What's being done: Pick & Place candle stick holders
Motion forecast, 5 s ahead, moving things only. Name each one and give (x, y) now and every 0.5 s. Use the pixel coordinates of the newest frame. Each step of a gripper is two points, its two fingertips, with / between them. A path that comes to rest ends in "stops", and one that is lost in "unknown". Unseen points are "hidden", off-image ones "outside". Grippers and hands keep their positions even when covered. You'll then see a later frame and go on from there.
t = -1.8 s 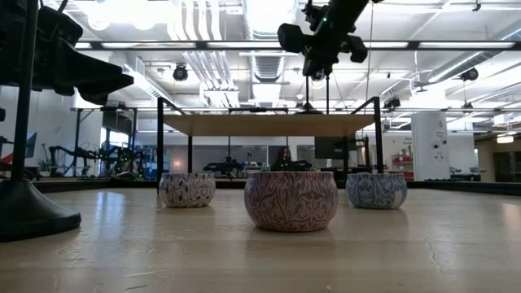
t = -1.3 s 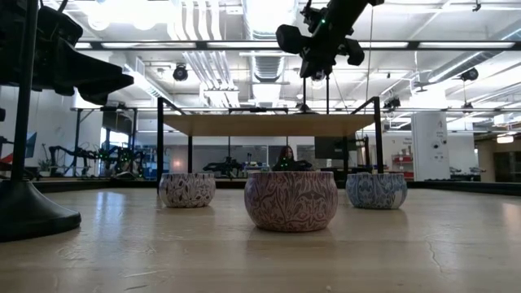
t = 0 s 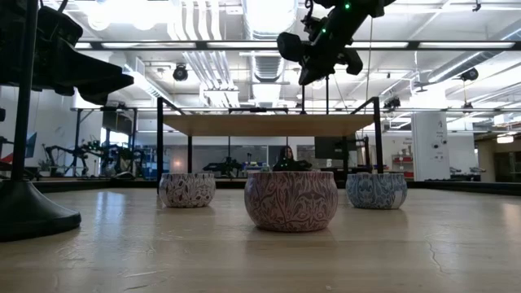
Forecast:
robot's right gripper: (302, 85)/(302, 85) (299, 85)/(304, 86) (296, 84)/(307, 86) (299, 76)/(314, 79) (314, 62)/(328, 67) (342, 10)/(350, 26) outside/(388, 5) (376, 61)/(376, 61) (379, 77)/(379, 77) (426, 56)/(426, 56) (416, 30)/(416, 30)

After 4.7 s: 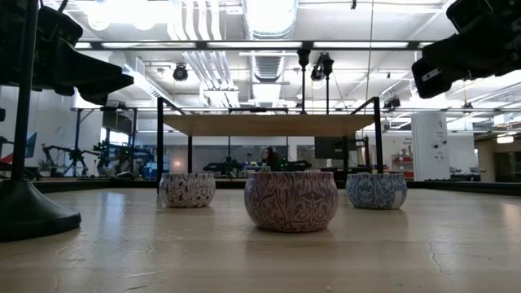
robot's left gripper: (133, 86)/(122, 80) (133, 86)/(122, 80) (133, 86)/(122, 80) (133, 85)/(123, 76) (138, 55)/(129, 34) (146, 38)/(135, 16) (147, 46)/(126, 26) (121, 43)/(83, 20) (81, 51)/(25, 24) (57, 52)/outside (62, 32)/outside
robot's right gripper: (423, 54)/(423, 54) (411, 14)/(411, 14) (409, 16)/(409, 16) (406, 16)/(406, 16) (400, 10)/(400, 10) (400, 9)/(400, 9) (398, 11)/(398, 11) stops

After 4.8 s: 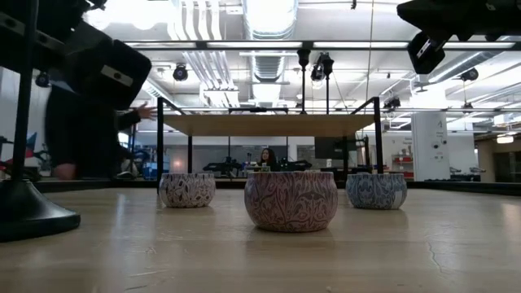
tall black candlestick holder: (23, 119) (23, 119) (2, 106) (95, 73) (181, 43) (245, 31) (271, 25) (288, 20) (294, 23) (295, 24) (307, 21)
robot's left gripper: (59, 54)/outside (56, 11)/outside outside outside outside outside outside outside outside outside outside
robot's right gripper: (397, 12)/(397, 13) (397, 12)/(397, 12) (397, 12)/(397, 12) (397, 12)/(397, 12) (395, 12)/(395, 12) outside (332, 5)/(332, 7) outside/(314, 15) (289, 5)/(291, 17) (282, 11)/(282, 13) (292, 5)/(292, 5)

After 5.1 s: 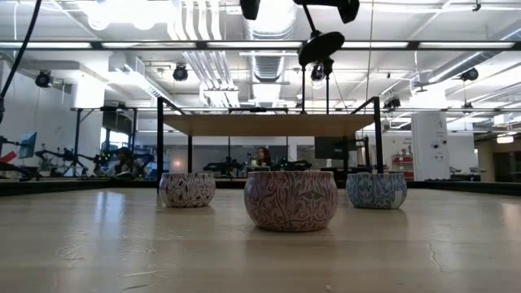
tall black candlestick holder: (310, 20) (331, 12) (357, 15) (361, 18) (359, 20) (355, 24) (347, 32) (337, 46) (338, 50) (339, 55) (339, 62)
robot's left gripper: outside outside outside outside outside outside (216, 1)/outside stops
robot's right gripper: (293, 2)/(294, 2) outside (342, 1)/(342, 1) (348, 4)/(348, 4) outside (346, 11)/(346, 11) (338, 27)/(338, 27) (330, 43)/(330, 43) (331, 51)/(331, 51) (332, 59)/(332, 59) (333, 64)/(333, 64)

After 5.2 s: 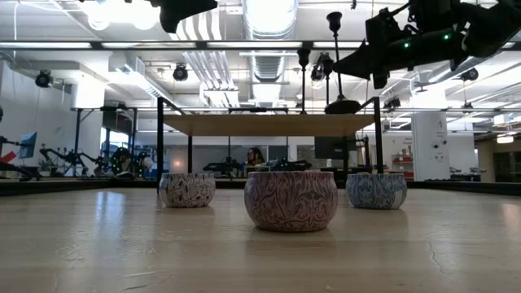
tall black candlestick holder: (339, 65) (328, 70) (329, 71) (332, 71) stops
robot's right gripper: (331, 68)/(331, 68) (320, 74)/(320, 74) (322, 77)/(322, 78) (326, 80)/(326, 80) (329, 83)/(330, 85) (327, 80)/(330, 84) (329, 70)/(333, 77) (344, 68)/(347, 75) (374, 49)/(375, 57) (389, 27)/(389, 28) (428, 22)/(428, 22)

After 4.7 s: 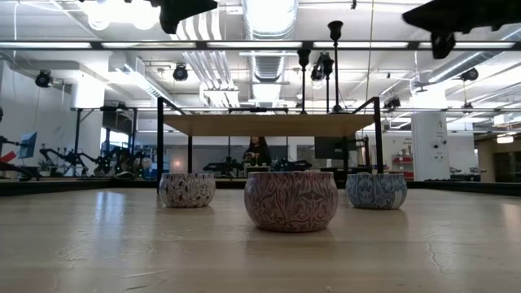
robot's left gripper: (216, 3)/outside (216, 5)/outside (215, 6)/outside (215, 7)/outside (215, 7)/outside (215, 7)/outside (215, 7)/outside outside outside (191, 58)/(178, 39) (201, 97)/(176, 75)
robot's right gripper: (400, 19)/(400, 19) (428, 26)/(428, 26) (417, 34)/(417, 34) (415, 59)/(415, 59) (412, 74)/(412, 74) (410, 88)/(410, 88) stops

